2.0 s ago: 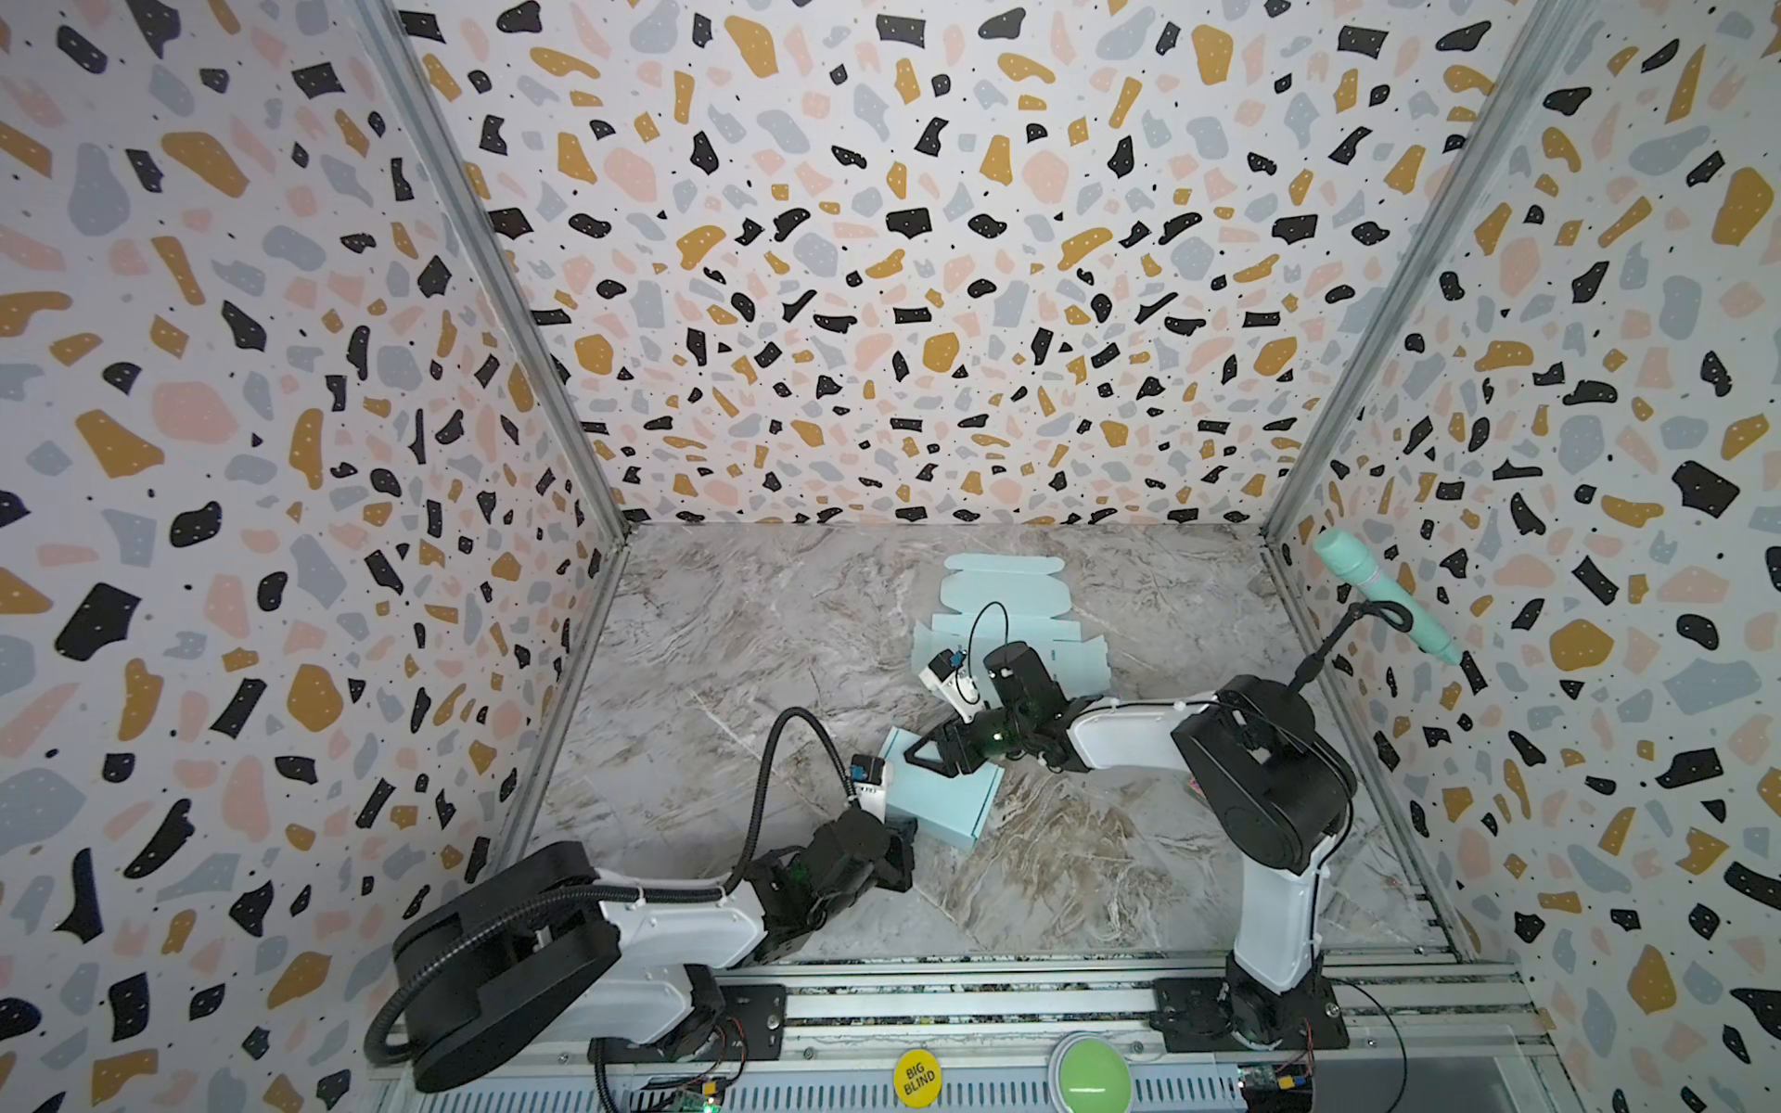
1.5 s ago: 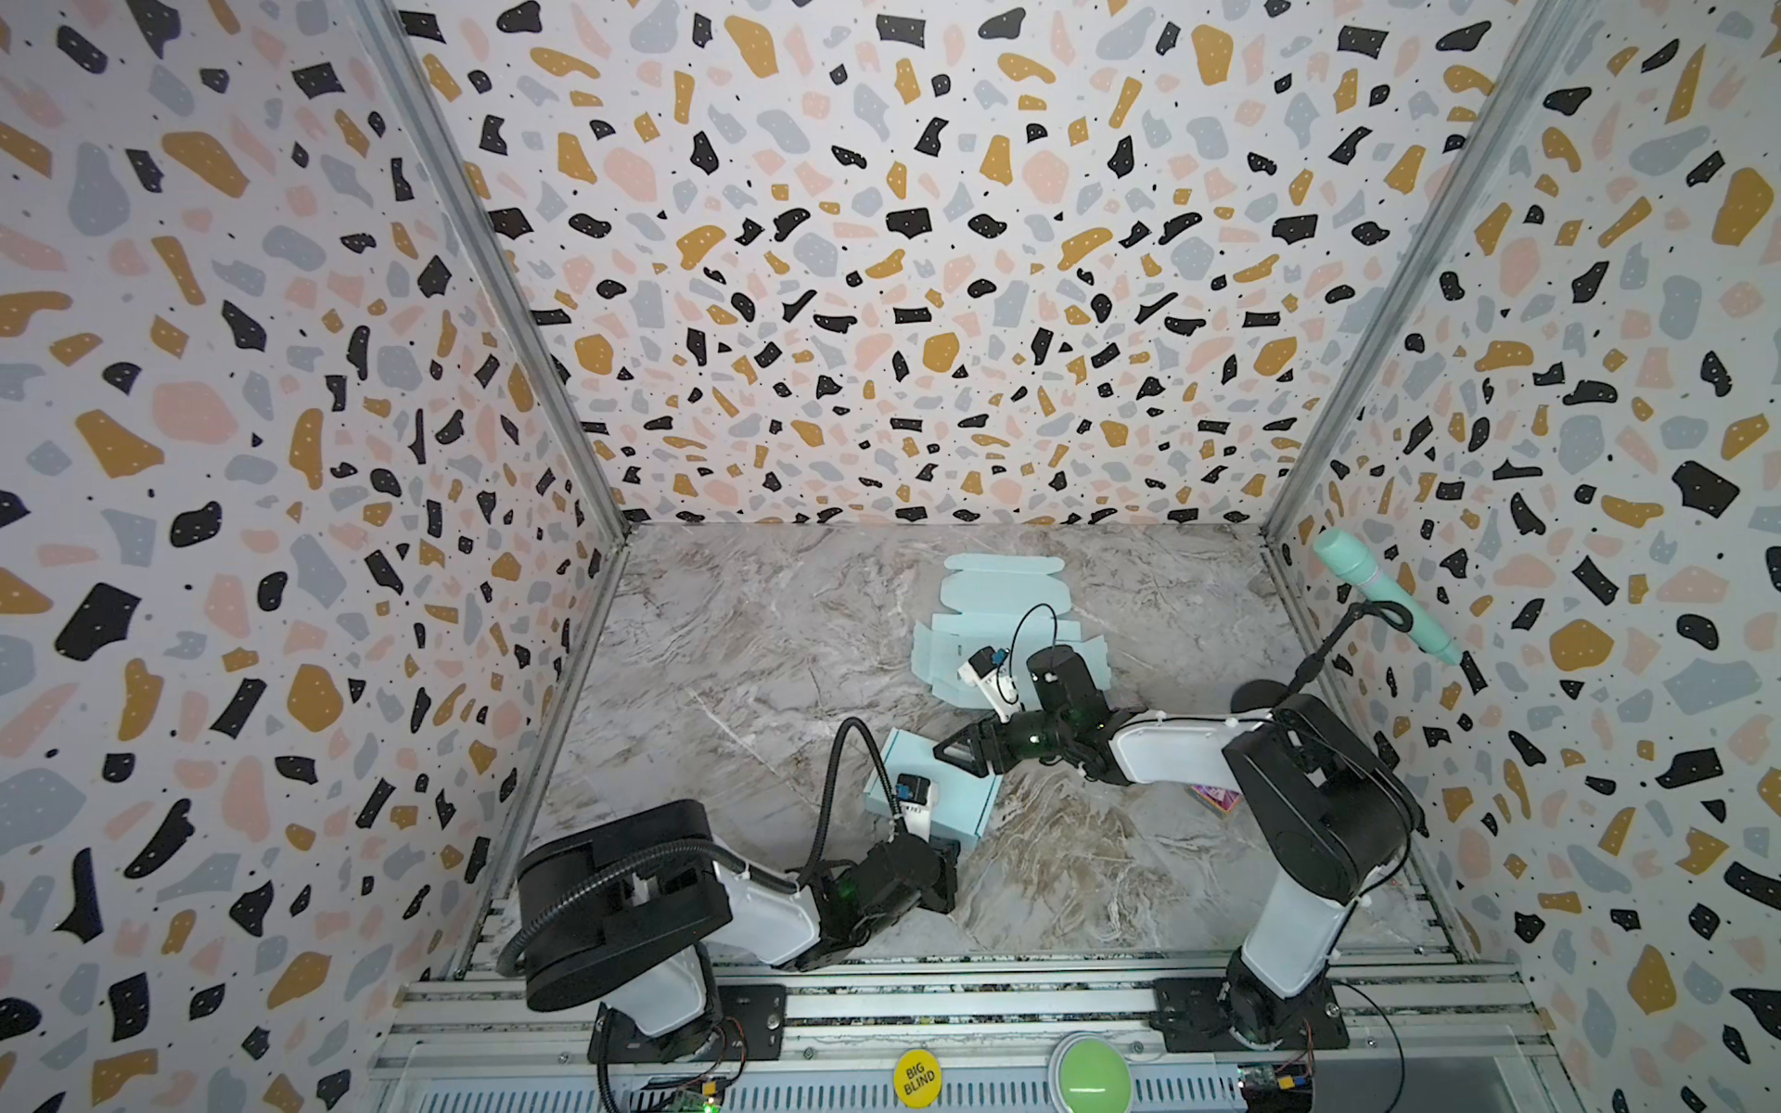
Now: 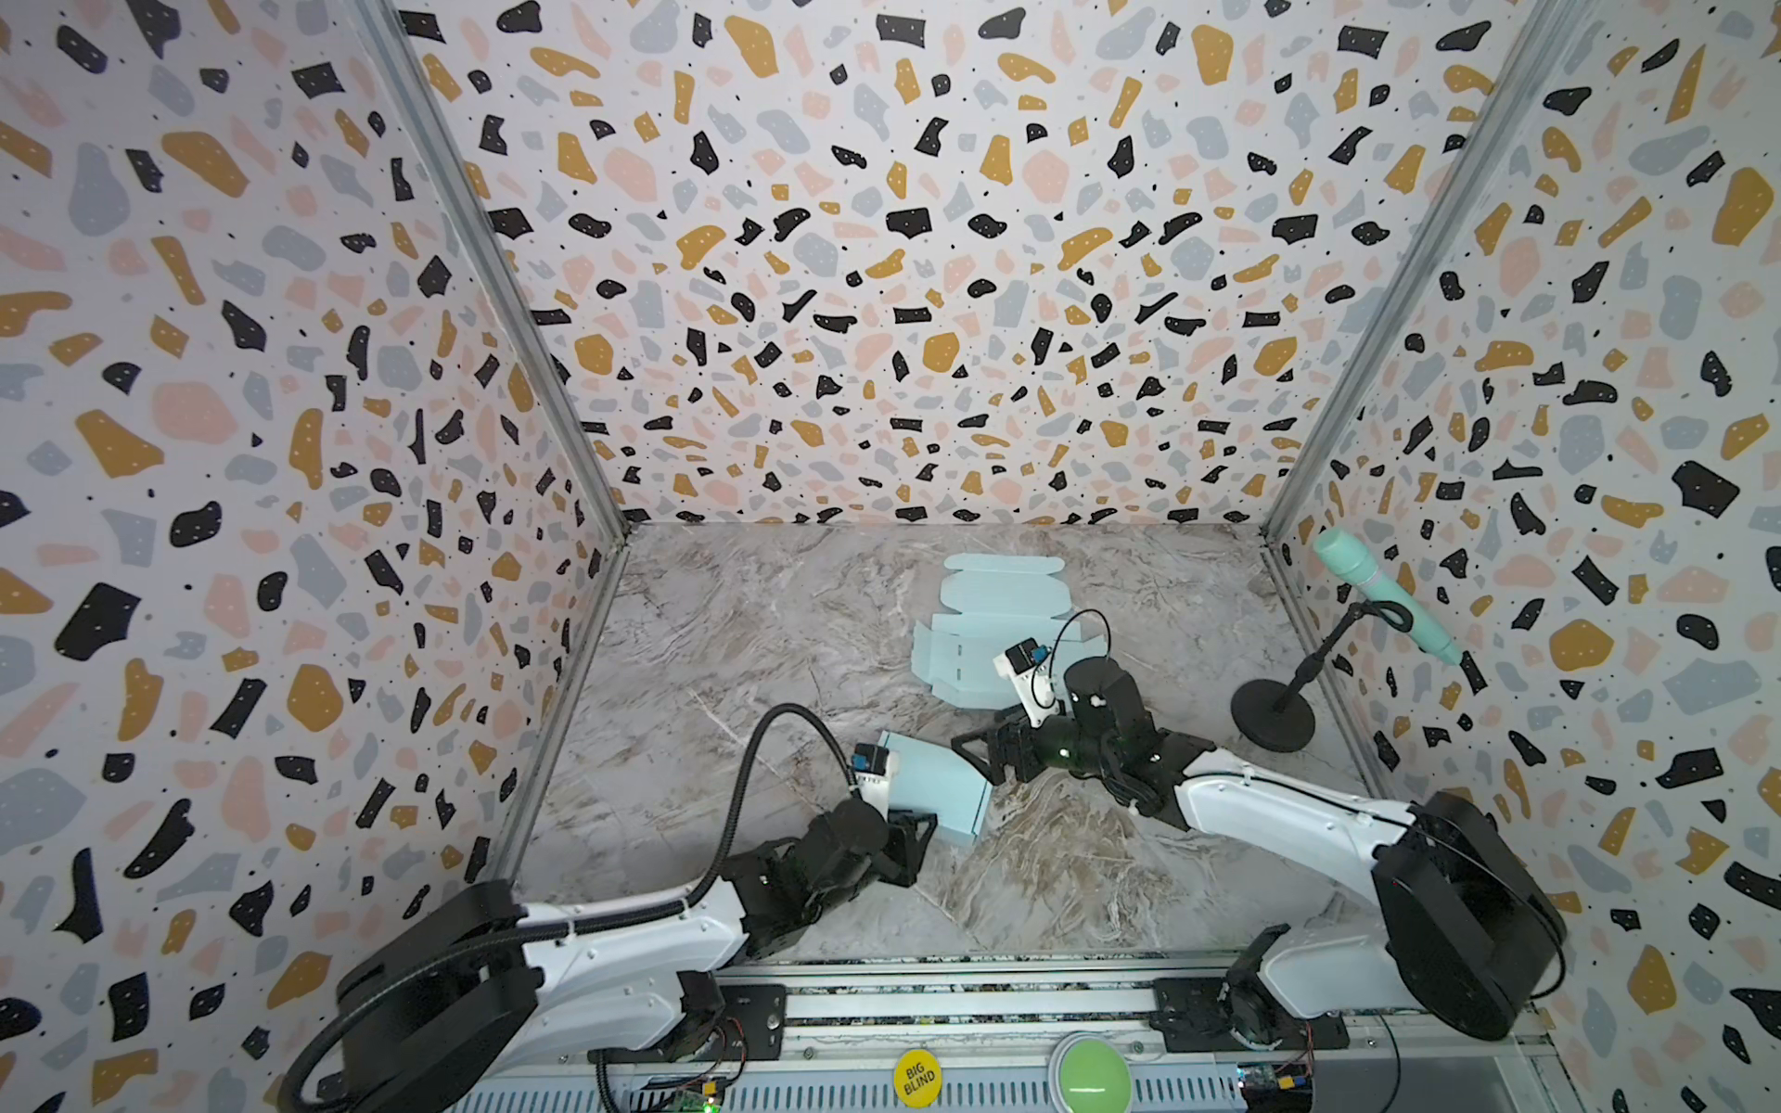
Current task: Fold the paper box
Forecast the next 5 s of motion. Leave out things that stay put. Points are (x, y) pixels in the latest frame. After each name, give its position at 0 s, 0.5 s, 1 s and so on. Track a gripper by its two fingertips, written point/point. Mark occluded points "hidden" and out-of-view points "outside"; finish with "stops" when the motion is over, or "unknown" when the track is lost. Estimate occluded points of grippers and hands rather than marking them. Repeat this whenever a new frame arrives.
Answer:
folded mint paper box: (935, 785) (933, 785) (929, 785) (903, 765) (867, 731) (843, 693) (839, 672) (827, 671) stops
robot's left gripper: (912, 815)/(934, 819) (834, 772)/(872, 773) (856, 774)/(887, 776) (850, 764)/(870, 763) (811, 743)/(830, 739) (787, 698)/(804, 690) (787, 668)/(805, 660) (768, 667)/(818, 646) (754, 686)/(811, 667) (796, 732)/(851, 724) (825, 739)/(852, 732)
robot's right gripper: (953, 741)/(992, 719) (968, 806)/(1010, 787) (951, 820)/(990, 805) (926, 791)/(959, 778) (884, 743)/(917, 730) (855, 696)/(888, 686) (852, 669)/(887, 660) (838, 681)/(876, 670) (838, 690)/(877, 676) (860, 663)/(902, 645) (903, 647)/(945, 632)

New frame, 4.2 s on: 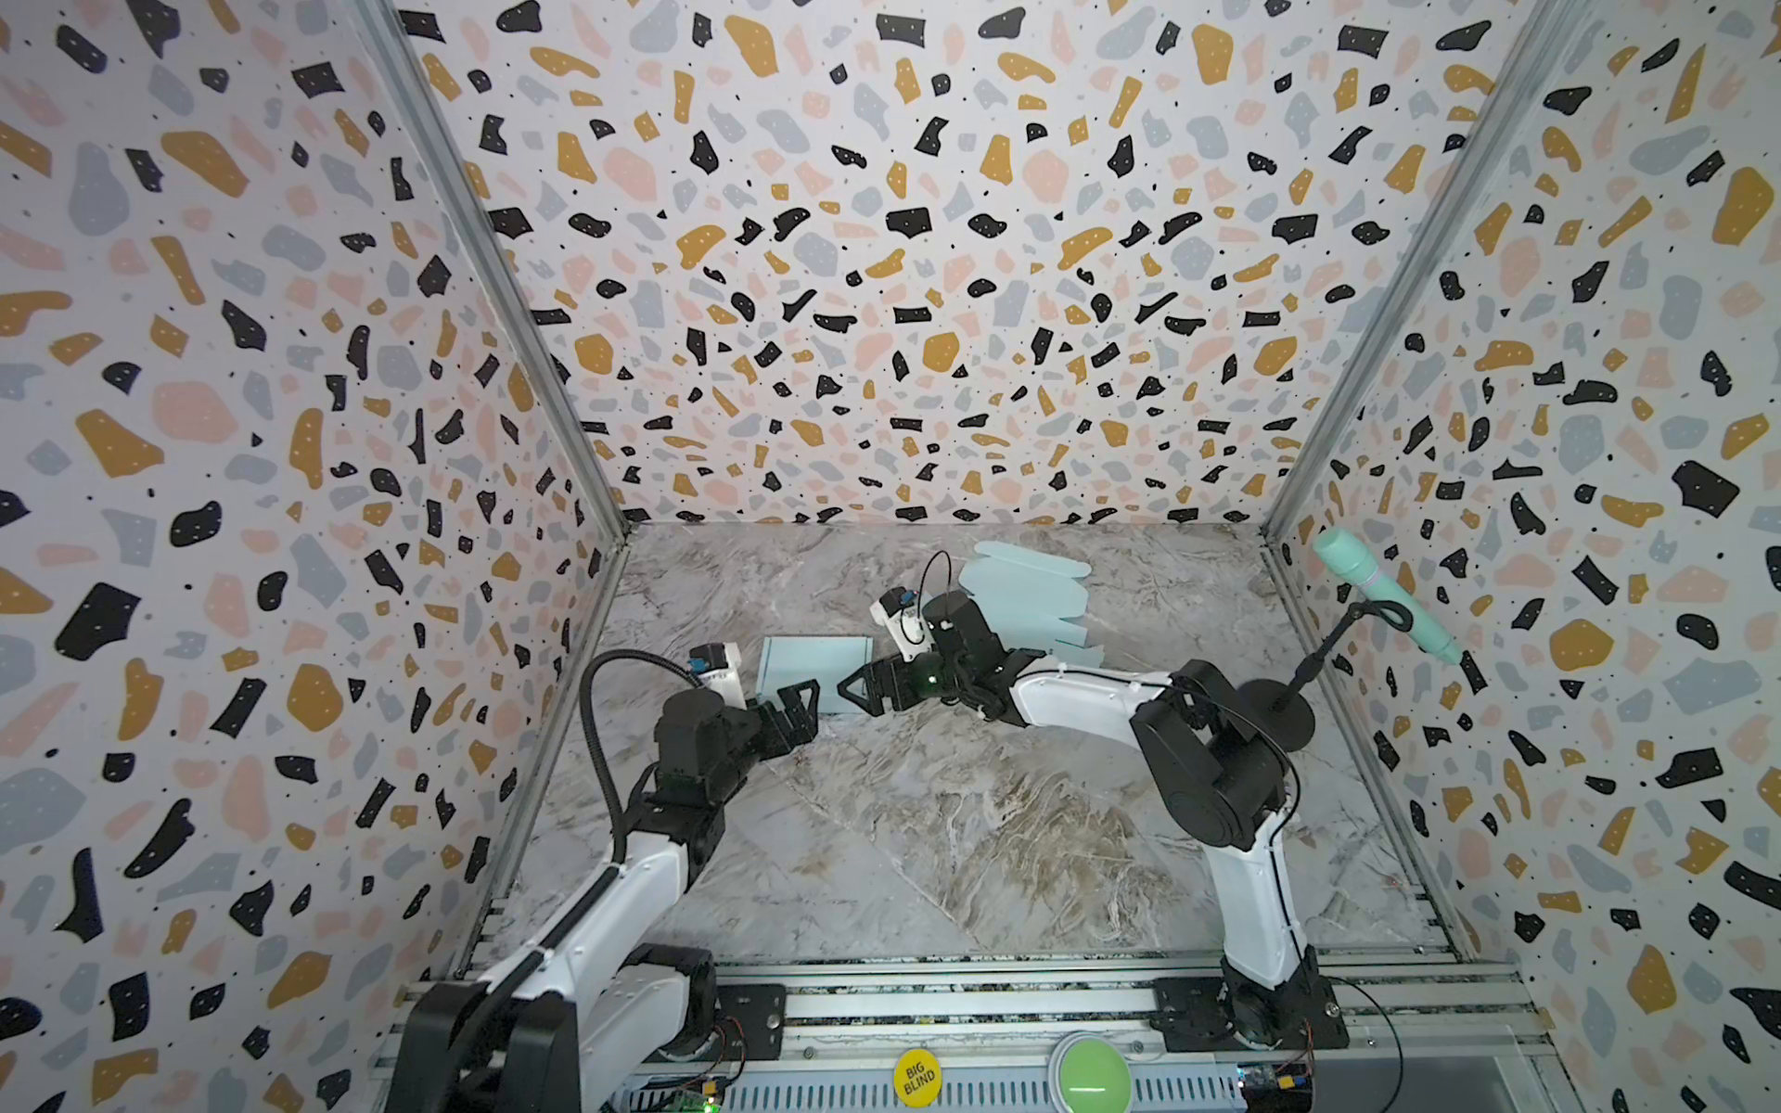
robot's left gripper: (759, 703)/(816, 688) (814, 746)/(851, 738) (825, 719)/(849, 711) (826, 689)/(849, 682) (822, 683)/(847, 676) (801, 722)/(830, 715) (786, 751)/(819, 745) stops
robot's right gripper: (841, 683)/(881, 668) (897, 643)/(941, 627) (907, 661)/(947, 645) (923, 671)/(958, 655) (920, 675)/(952, 659) (918, 678)/(943, 665) (942, 690)/(950, 686) (930, 691)/(961, 675) (917, 667)/(945, 652) (933, 656)/(940, 652) (961, 677)/(962, 676)

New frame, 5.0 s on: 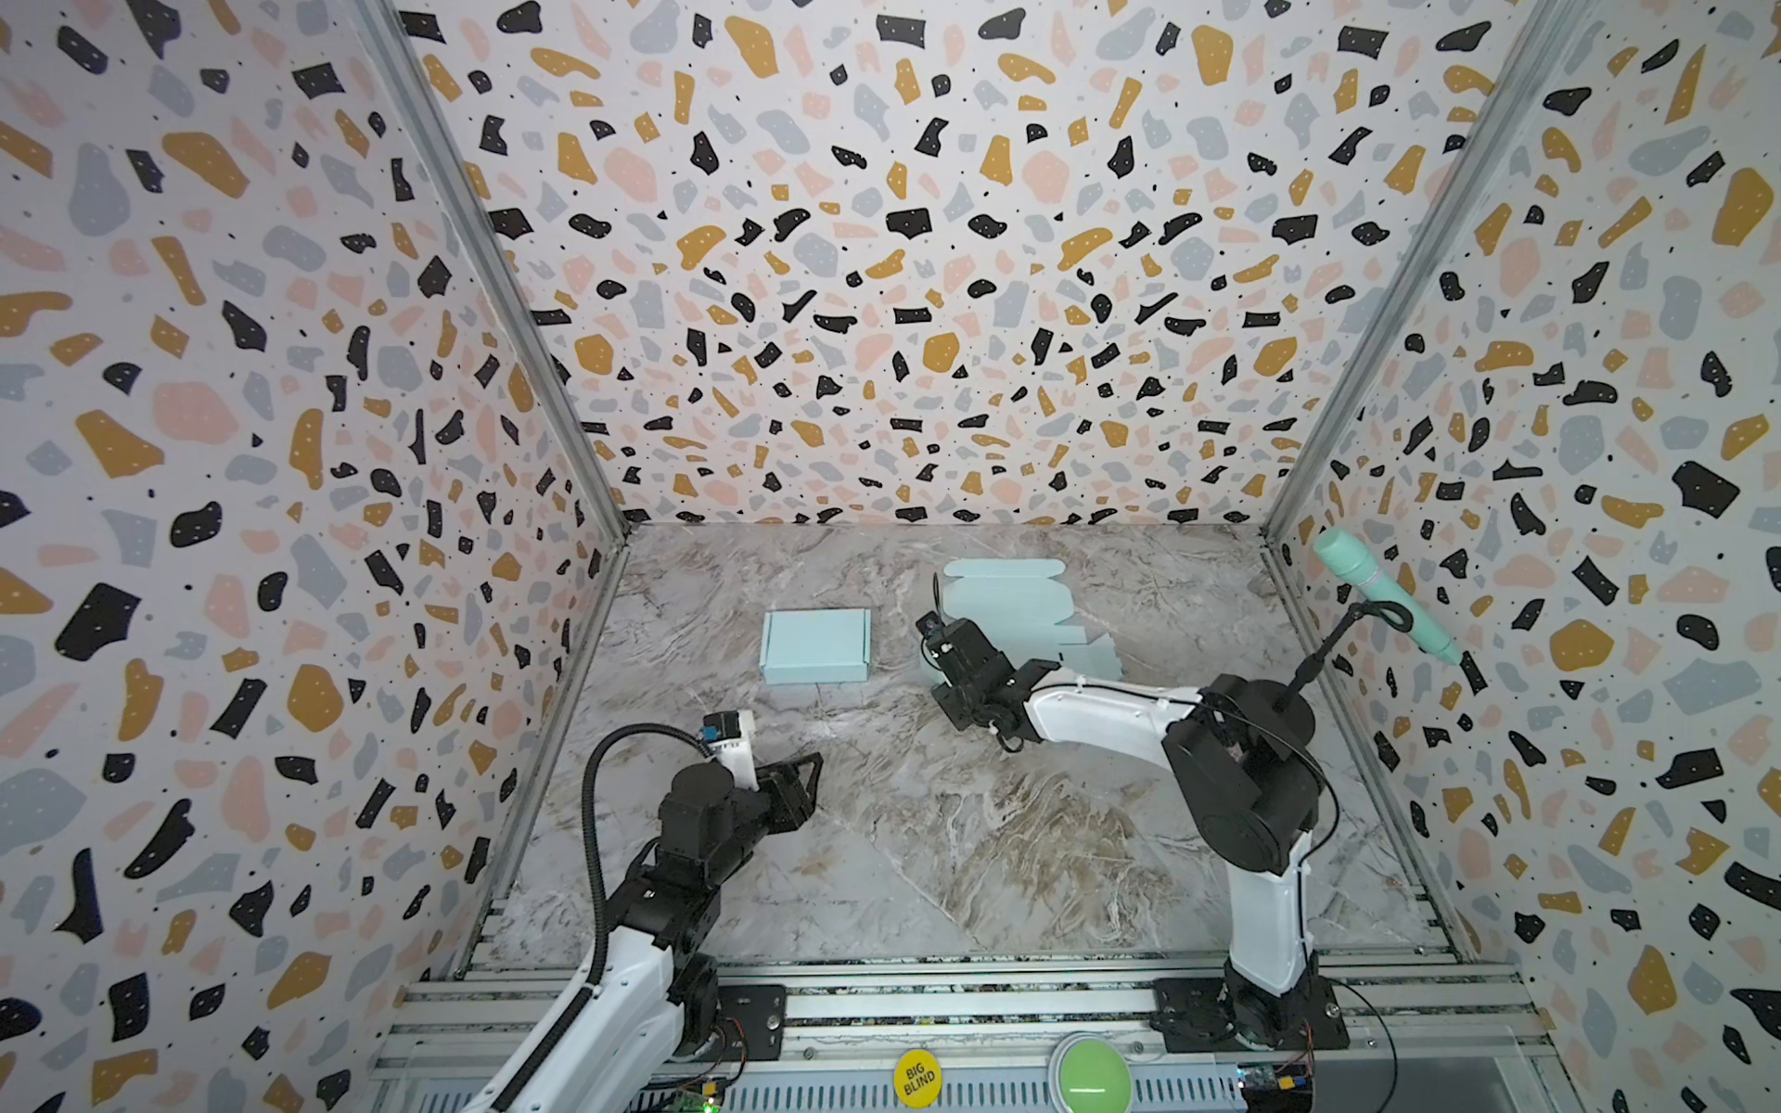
mint die-cut paper box blank: (1013, 634) (965, 751) (939, 806) (924, 829) stops
robot's left gripper: (786, 766)/(819, 759) (784, 725)/(819, 720) (815, 741)/(848, 739) (815, 758)/(849, 756) (836, 785)/(869, 787) (846, 795)/(879, 797) (848, 800)/(878, 802) (850, 813)/(881, 815) stops
robot's right gripper: (961, 677)/(962, 676) (949, 834)/(949, 833) (918, 946)/(919, 941) (919, 960)/(933, 899) (974, 919)/(1001, 905) (992, 918)/(1014, 918) (994, 892)/(1012, 895) (1000, 868)/(1011, 872) (1014, 854)/(1021, 856) (1012, 843)/(1016, 844) (1019, 812)/(1025, 814)

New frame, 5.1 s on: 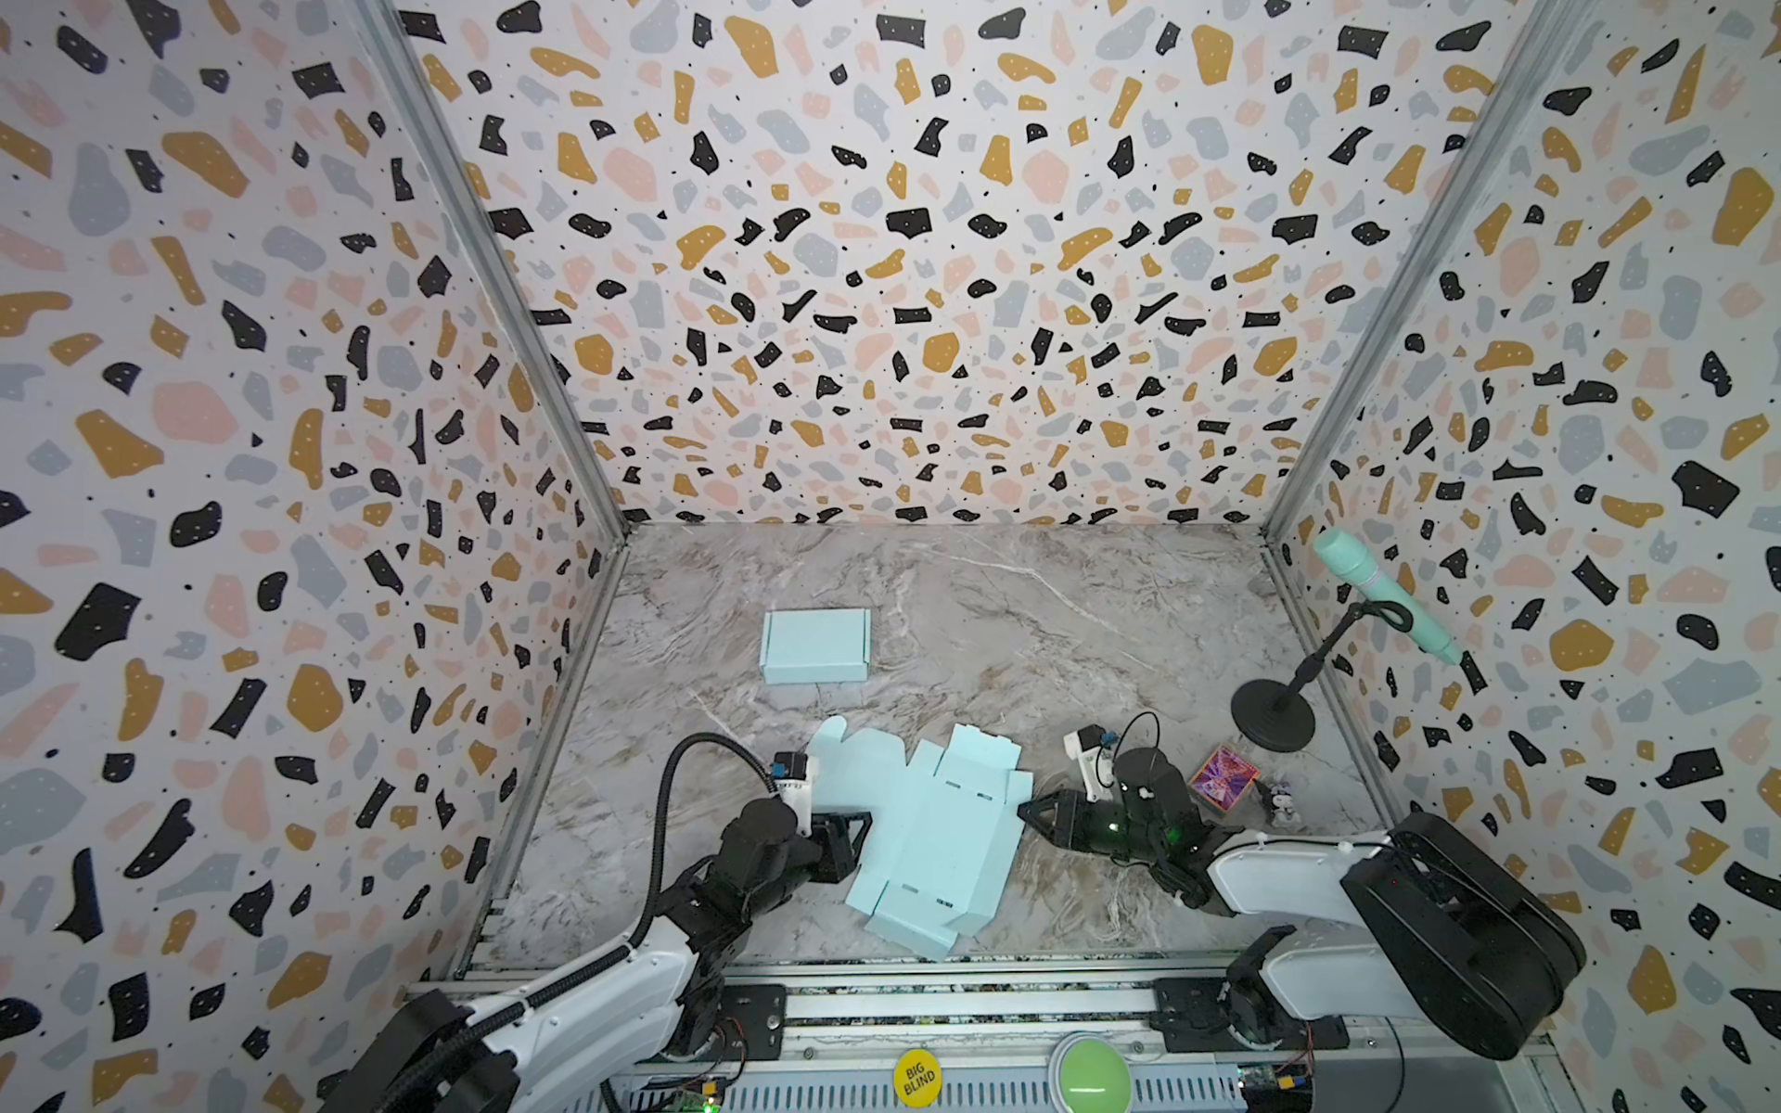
mint die-cut paper box blank: (913, 829) (913, 829) (904, 826) (922, 818) (932, 812) (932, 812) (932, 812) (932, 812) (952, 785) stops
robot's left gripper: (840, 819)/(870, 820) (852, 835)/(882, 839) (862, 844)/(893, 848) (870, 845)/(900, 850) (875, 829)/(908, 835) stops
robot's right gripper: (1017, 809)/(1026, 811) (1013, 840)/(1038, 849) (993, 855)/(1008, 860) (1001, 848)/(1004, 850) (1050, 788)/(1054, 789) (1045, 808)/(1063, 811) (1030, 832)/(1044, 836) (1029, 830)/(1033, 831) (1049, 788)/(1051, 788) stops

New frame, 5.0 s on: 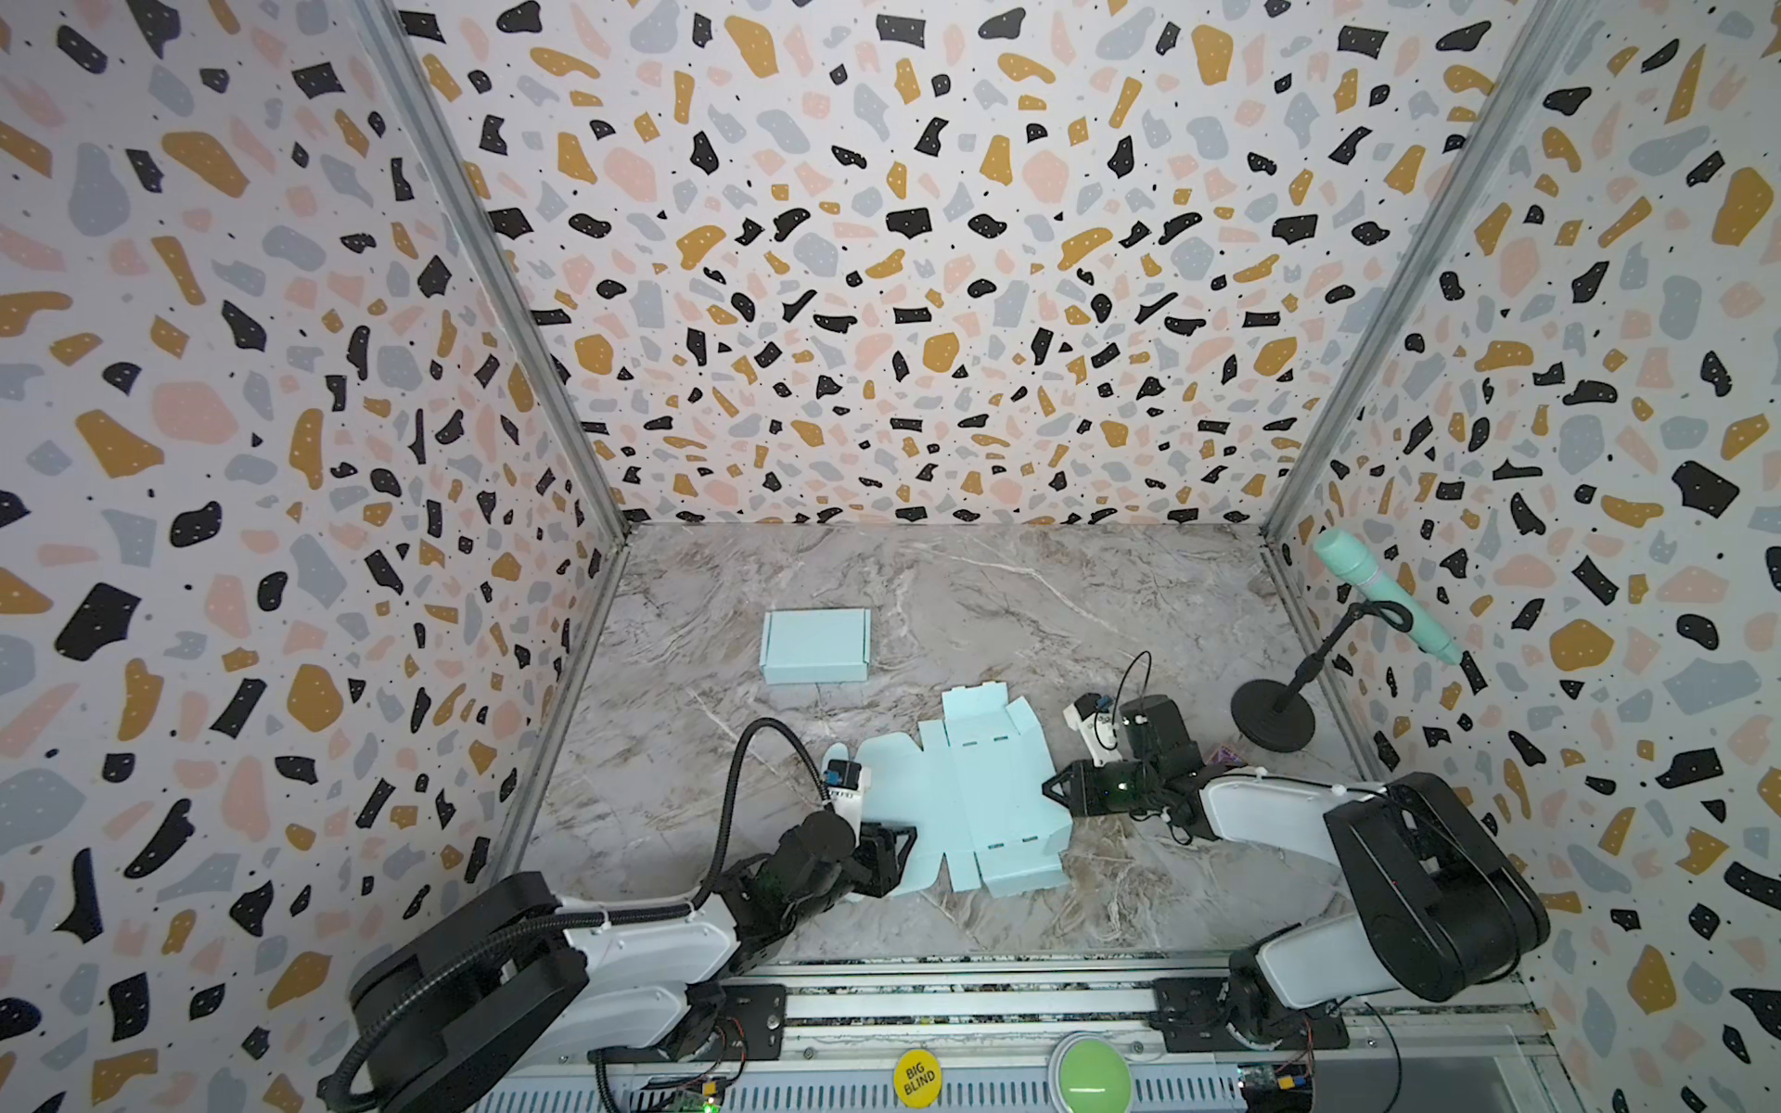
mint die-cut paper box blank: (954, 796) (949, 811) (943, 826) stops
robot's left gripper: (882, 828)/(914, 833) (920, 804)/(920, 804) (952, 717)/(953, 717) (969, 685)/(969, 685) (986, 703)/(986, 703) (996, 738)/(997, 738) (912, 756)/(929, 759) (886, 761)/(922, 767) (903, 760)/(923, 765) (918, 785)/(935, 790) (877, 749)/(900, 755)

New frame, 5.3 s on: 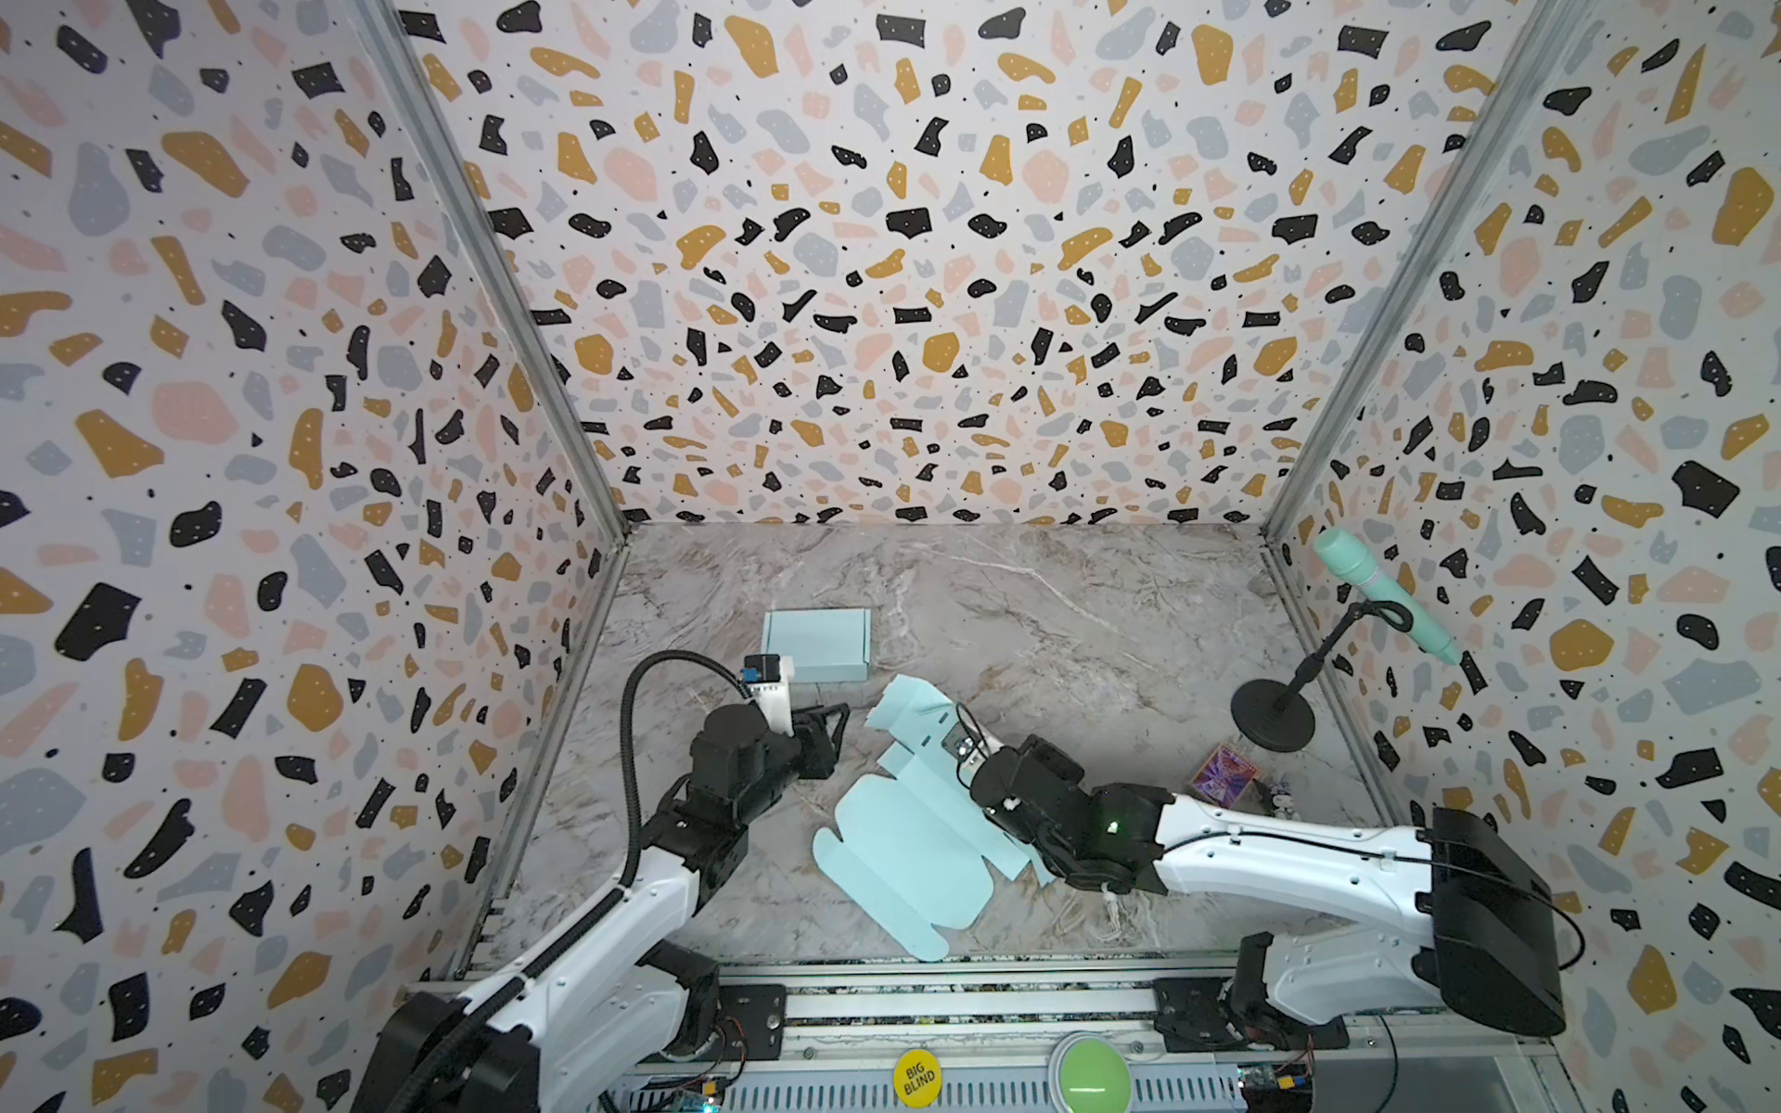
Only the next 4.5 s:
mint die-cut paper box blank: (930, 818) (946, 830) (957, 843) (960, 860) (960, 871) (957, 879) stops
robot's left gripper: (825, 710)/(847, 710) (845, 695)/(865, 695) (867, 726)/(889, 728) (877, 773)/(899, 779) (870, 806)/(892, 812) (863, 805)/(889, 812) (863, 807)/(889, 814) (868, 813)/(895, 821) (869, 827)/(893, 835) (881, 818)/(899, 826)
robot's right gripper: (1004, 755)/(1005, 754) (988, 760)/(989, 759) (976, 764)/(976, 763) (968, 782)/(968, 781) (963, 796)/(964, 795) (960, 802)/(960, 802) stops

